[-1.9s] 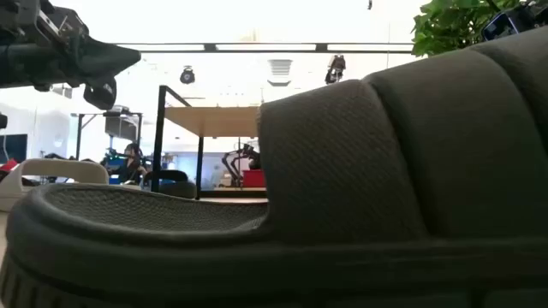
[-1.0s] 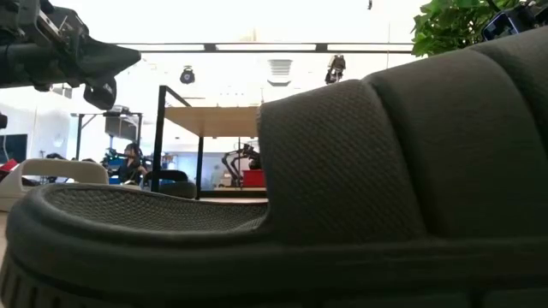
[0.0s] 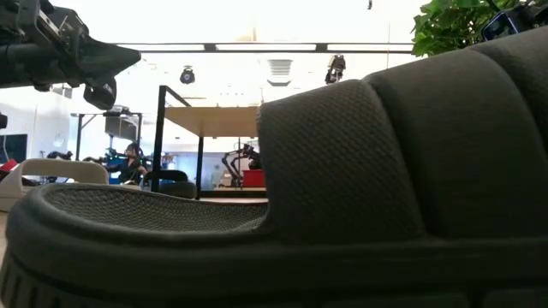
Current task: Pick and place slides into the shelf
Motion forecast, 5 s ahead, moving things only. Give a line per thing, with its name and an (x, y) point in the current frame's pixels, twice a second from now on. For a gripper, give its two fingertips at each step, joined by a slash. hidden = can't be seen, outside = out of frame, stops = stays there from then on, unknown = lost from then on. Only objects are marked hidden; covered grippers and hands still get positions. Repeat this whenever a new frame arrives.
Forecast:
robot's left gripper: (142, 70)/(142, 70) (142, 70)/(142, 70) (146, 57)/(146, 57) (133, 25)/(133, 25) (141, 36)/(141, 36) (155, 40)/(155, 39) (160, 46)/(161, 45) (160, 45)/(160, 45) (156, 40)/(156, 39) (179, 18)/(179, 18) (154, 94)/(154, 94)
robot's right gripper: (437, 68)/(436, 69) (429, 60)/(428, 62) (426, 42)/(426, 44) (434, 18)/(433, 20) (455, 0)/(454, 3) (432, 5)/(430, 7) outside outside outside outside outside

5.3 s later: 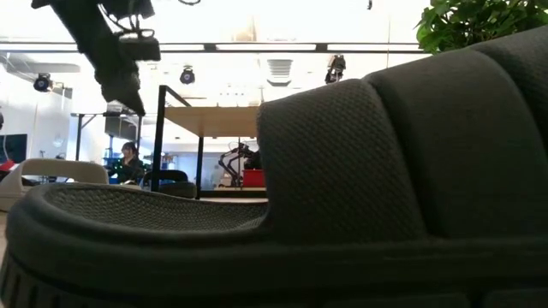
robot's left gripper: (143, 114)/(143, 114) (147, 127)/(147, 127) (147, 161)/(147, 161) (147, 155)/(147, 155) (146, 161)/(146, 161) (137, 158)/(139, 161) (136, 158)/(139, 162) (142, 159)/(142, 163) (149, 151)/(148, 153) (152, 157)/(153, 162) (152, 172)/(152, 177)

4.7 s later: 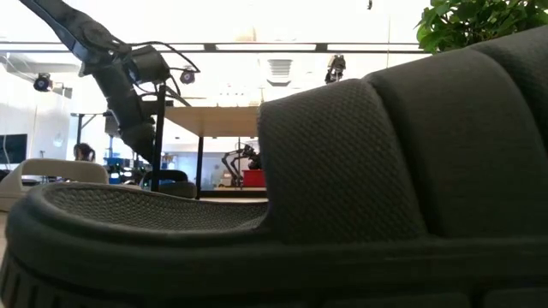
dark gray slide sandal: (168, 186) (165, 186) (164, 186) (159, 149) (152, 88) (186, 52) (217, 66) (223, 77) (215, 86) (208, 93) (206, 94)
robot's left gripper: (156, 160)/(157, 164) (152, 172)/(153, 179) (159, 183)/(159, 184) (153, 137)/(153, 137) (137, 77)/(137, 77) (181, 51)/(181, 51) (208, 69)/(208, 69) (217, 83)/(217, 83) (212, 86)/(213, 86) (208, 73)/(215, 81) (201, 29)/(209, 28)

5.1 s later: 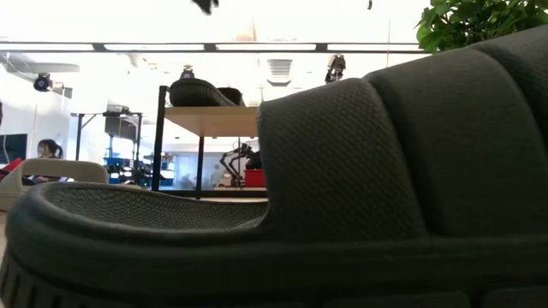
dark gray slide sandal: (334, 197) (334, 197) (334, 197) (334, 197) (335, 197) (339, 196) (343, 195) stops
robot's left gripper: (211, 11)/(217, 2) outside outside outside (53, 2)/outside (53, 6)/outside (54, 10)/outside (52, 25)/outside (53, 25)/(22, 1) (55, 26)/(25, 2) (58, 26)/(29, 3)
robot's right gripper: outside outside outside outside outside outside outside (400, 57)/(479, 115) (390, 83)/(460, 136) (369, 64)/(439, 121) (336, 107)/(432, 188)

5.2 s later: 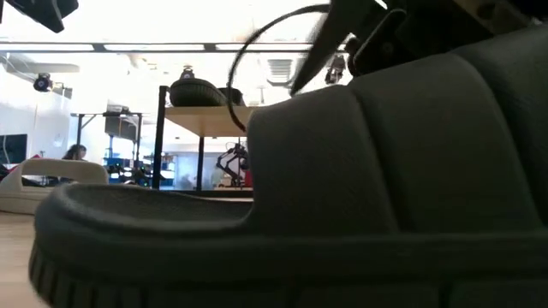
dark gray slide sandal: (344, 195) (360, 200) (374, 80) (360, 33) (323, 57) (317, 78) (310, 94) (311, 96) (313, 97) (318, 96) (322, 96)
robot's left gripper: (58, 27)/(29, 4) (57, 32)/(28, 12) (57, 33)/(28, 12) (67, 30)/(42, 11) (78, 12)/outside (74, 18)/outside (74, 19)/outside (74, 19)/outside (74, 20)/outside (78, 22)/outside (78, 22)/outside
robot's right gripper: (291, 97)/(392, 187) (332, 155)/(353, 172) (304, 53)/(305, 55) (298, 17)/(298, 18) (287, 47)/(288, 48) (282, 76)/(298, 84) (278, 78)/(298, 87) (299, 88)/(319, 93) (315, 67)/(330, 72) (330, 97)/(332, 98) (292, 88)/(293, 88)

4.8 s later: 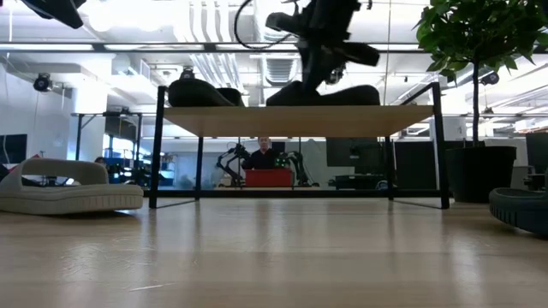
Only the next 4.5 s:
dark gray slide sandal: (322, 96) (322, 96) (322, 96) (317, 94) (315, 93) (319, 95) (302, 95) (275, 96) (268, 95) (261, 94)
robot's right gripper: (303, 93)/(304, 93) (322, 86)/(323, 86) (344, 94)/(345, 94) (307, 100)/(308, 100) (305, 65)/(306, 65) (351, 91)/(352, 91) (327, 104)/(328, 104) (338, 102)/(339, 102) (322, 107)/(323, 107) (293, 102)/(293, 102)

